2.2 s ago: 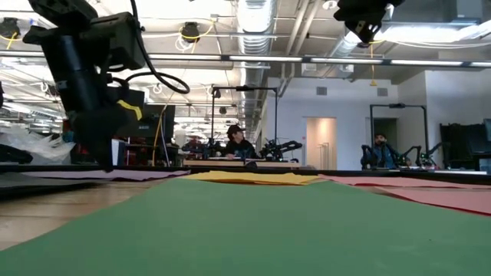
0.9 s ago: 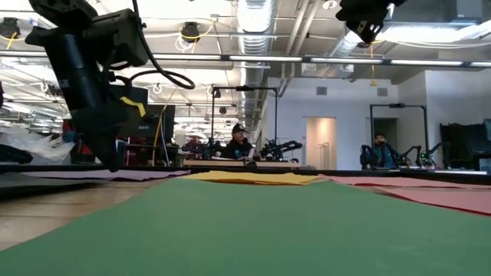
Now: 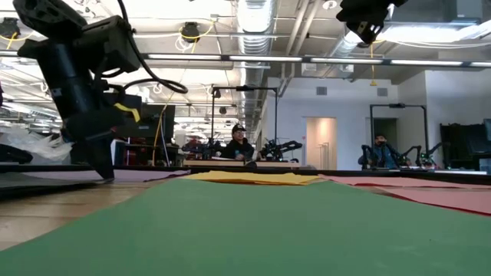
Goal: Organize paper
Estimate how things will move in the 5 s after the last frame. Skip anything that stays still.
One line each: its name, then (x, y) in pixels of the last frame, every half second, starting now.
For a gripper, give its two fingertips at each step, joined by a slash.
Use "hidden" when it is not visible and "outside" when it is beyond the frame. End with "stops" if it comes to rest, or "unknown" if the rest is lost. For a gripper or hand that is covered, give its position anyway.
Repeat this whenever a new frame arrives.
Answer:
robot's left gripper: (104, 184)/(104, 184) (98, 180)/(98, 180) (101, 175)/(101, 175) outside outside (110, 151)/(110, 151) (126, 189)/(126, 189) (131, 176)/(131, 176) (139, 173)/(139, 173) (117, 174)/(117, 174) (120, 182)/(120, 182)

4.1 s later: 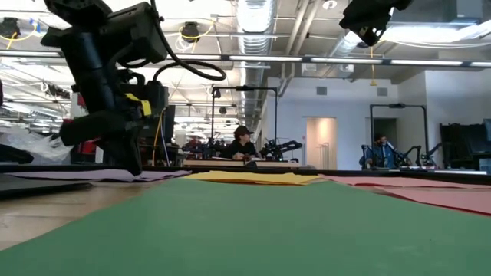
black paper: (28, 183) (28, 183) (28, 183) (28, 183) (28, 183) (28, 183) (32, 183) (36, 182) stops
robot's left gripper: (138, 172)/(138, 172) (116, 177)/(116, 177) (123, 182)/(123, 182) (132, 176)/(132, 176) (97, 174)/(97, 174) outside outside (4, 178)/(4, 178) (33, 157)/(33, 157) (84, 166)/(84, 166) (109, 160)/(109, 160)

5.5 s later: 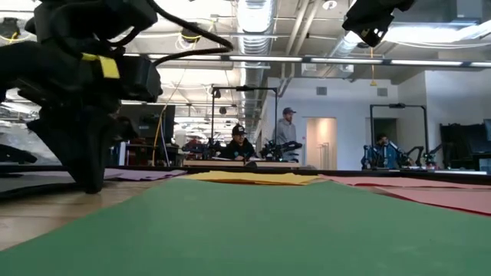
robot's left gripper: (87, 193)/(87, 193) (37, 194)/(37, 194) (32, 156)/(32, 156) outside outside outside outside outside outside outside outside
robot's right gripper: (348, 17)/(345, 26) (349, 17)/(345, 26) (349, 17)/(345, 26) (349, 17)/(345, 26) (349, 17)/(345, 26) (349, 17)/(345, 26) (350, 16)/(346, 25) (350, 17)/(345, 25) (293, 46)/(291, 50) (208, 108)/(208, 108) (168, 119)/(168, 119)

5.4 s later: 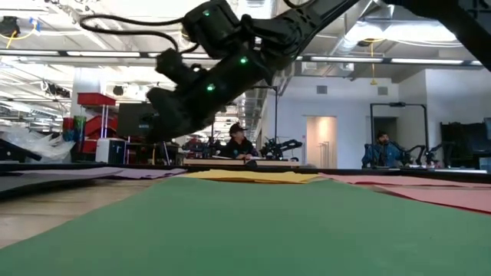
robot's left gripper: outside outside outside (52, 97)/(52, 97) (103, 132)/(103, 132) (118, 160)/(118, 160) (113, 175)/(113, 175) (115, 175)/(115, 175) (106, 176)/(106, 176) (118, 154)/(118, 154) (157, 54)/(157, 53)
robot's right gripper: (146, 141)/(146, 141) (120, 152)/(120, 152) (142, 162)/(142, 162) (162, 159)/(162, 159) (137, 155)/(137, 155) (121, 136)/(121, 136) (130, 150)/(130, 150) (132, 152)/(132, 152) (133, 152)/(133, 152) (152, 165)/(152, 165) (248, 136)/(248, 136)

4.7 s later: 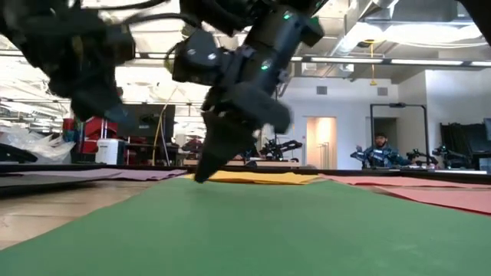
red paper: (400, 182) (400, 182) (400, 182) (400, 182) (400, 182) (397, 177) (451, 152) (450, 187) (451, 198) (451, 199) (448, 195)
robot's left gripper: (134, 127)/(134, 127) (160, 14)/(160, 14) (184, 42)/(184, 42) (191, 69)/(191, 69) (188, 84)/(188, 84) (187, 85)/(187, 85) (187, 85)/(187, 85) (187, 85)/(187, 85) (186, 88)/(186, 88) stops
robot's right gripper: (199, 177)/(199, 177) (298, 119)/(298, 119) (370, 127)/(369, 126) (376, 171)/(373, 165) (364, 186)/(361, 176) (362, 175)/(362, 174) (442, 132)/(442, 132) outside outside outside outside

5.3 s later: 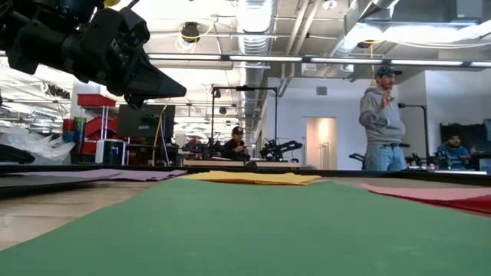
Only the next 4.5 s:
red paper: (447, 193) (448, 195) (449, 196) (450, 197) (453, 197) stops
robot's left gripper: (184, 93)/(184, 93) (184, 93)/(184, 93) (184, 93)/(184, 93) (184, 94)/(184, 94) (183, 98)/(183, 98) (181, 101)/(181, 101) (181, 101)/(181, 101) (181, 101)/(181, 101) (176, 44)/(176, 44) (139, 65)/(139, 65)
robot's right gripper: outside outside (432, 154)/(431, 154) (355, 177)/(355, 177) (379, 193)/(379, 193) (390, 193)/(390, 193) (384, 175)/(384, 175) (476, 197)/(476, 197) (425, 120)/(425, 120) (371, 66)/(371, 66)

